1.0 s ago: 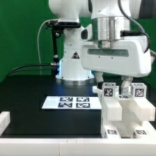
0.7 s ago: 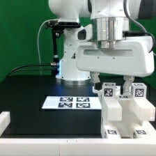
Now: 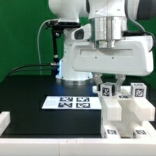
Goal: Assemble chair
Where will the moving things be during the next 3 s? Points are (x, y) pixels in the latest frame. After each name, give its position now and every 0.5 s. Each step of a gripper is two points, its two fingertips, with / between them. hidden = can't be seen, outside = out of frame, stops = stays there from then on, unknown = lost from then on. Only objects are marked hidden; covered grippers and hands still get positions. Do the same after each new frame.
gripper: (104, 91)/(114, 92) (107, 90)/(110, 93) (111, 91)/(110, 93) (105, 90)/(118, 94) (99, 90)/(123, 93) (105, 92)/(115, 93) (108, 91)/(112, 94)

